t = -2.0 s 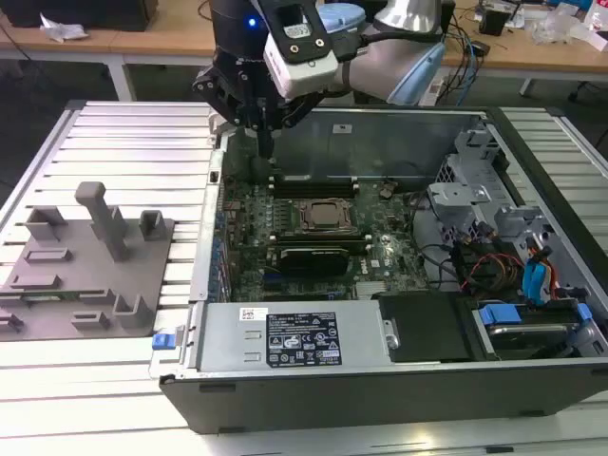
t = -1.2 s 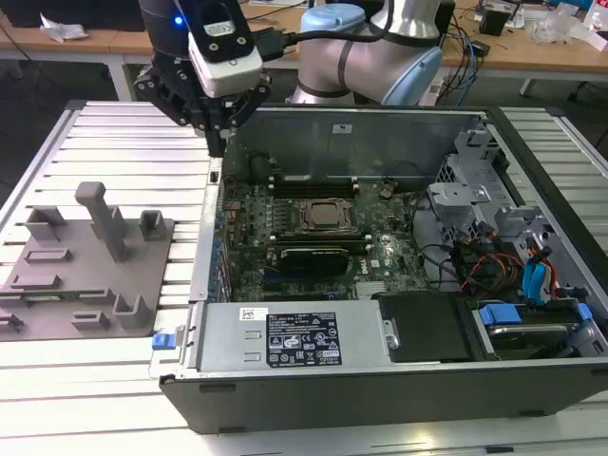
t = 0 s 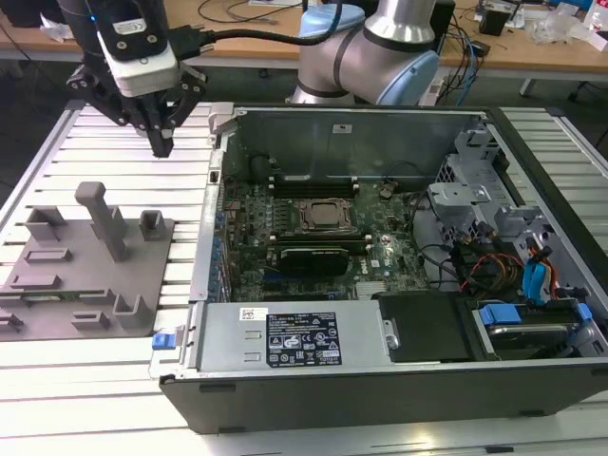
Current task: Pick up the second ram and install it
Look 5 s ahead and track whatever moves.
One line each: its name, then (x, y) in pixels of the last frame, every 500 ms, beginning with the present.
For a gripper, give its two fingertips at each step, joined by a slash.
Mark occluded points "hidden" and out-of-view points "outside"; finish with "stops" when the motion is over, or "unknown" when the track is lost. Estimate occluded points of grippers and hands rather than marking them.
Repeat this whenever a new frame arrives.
black robot gripper: (158, 157)/(165, 157) (132, 157)/(140, 157) (114, 157)/(122, 157) (97, 157)/(104, 157) (80, 157)/(88, 157) (66, 157)/(73, 157) (51, 157)/(58, 157) (28, 158)/(35, 158) (14, 159)/(22, 159) outside outside

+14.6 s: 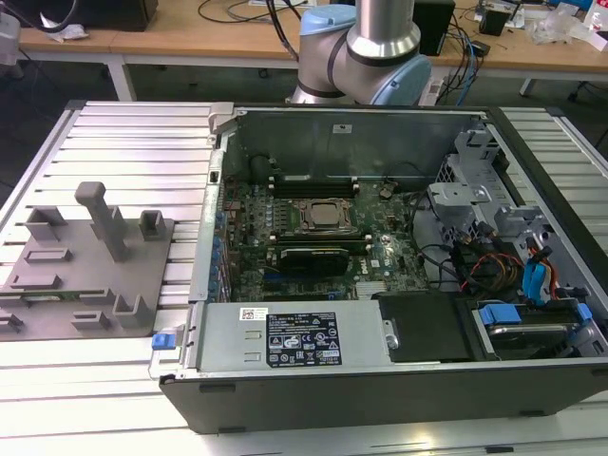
black robot gripper: outside outside outside outside outside outside (0, 215)/(6, 197) (0, 218)/(8, 199) (0, 222)/(10, 203) (0, 225)/(13, 206) (1, 229)/(15, 210)

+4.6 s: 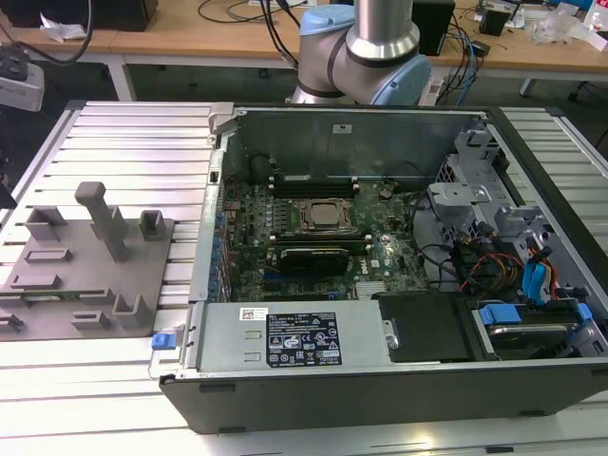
black robot gripper: (0, 226)/(13, 207) (2, 230)/(16, 210) (4, 233)/(18, 213) (5, 237)/(20, 217) (7, 241)/(22, 220) (9, 243)/(24, 222) (11, 245)/(25, 224) (14, 248)/(28, 227) (16, 251)/(30, 230) (19, 254)/(33, 233) (21, 256)/(34, 236)

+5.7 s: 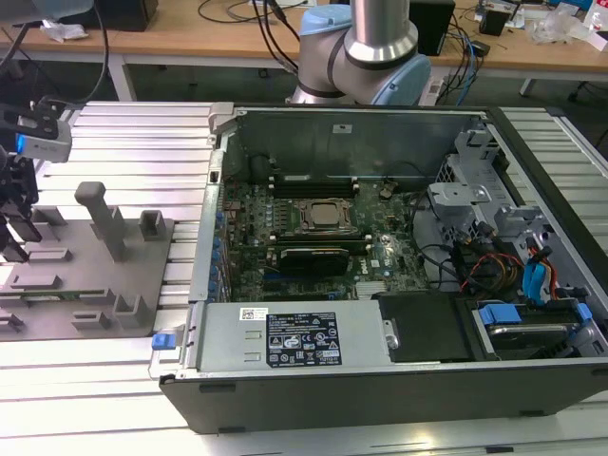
black robot gripper: (24, 260)/(37, 240) (26, 263)/(39, 243) (30, 267)/(43, 247) (35, 273)/(47, 253) (37, 277)/(49, 257) (39, 281)/(51, 261) (40, 288)/(51, 269) (42, 295)/(52, 275) (46, 301)/(55, 281) (50, 307)/(59, 287) (53, 304)/(58, 293)

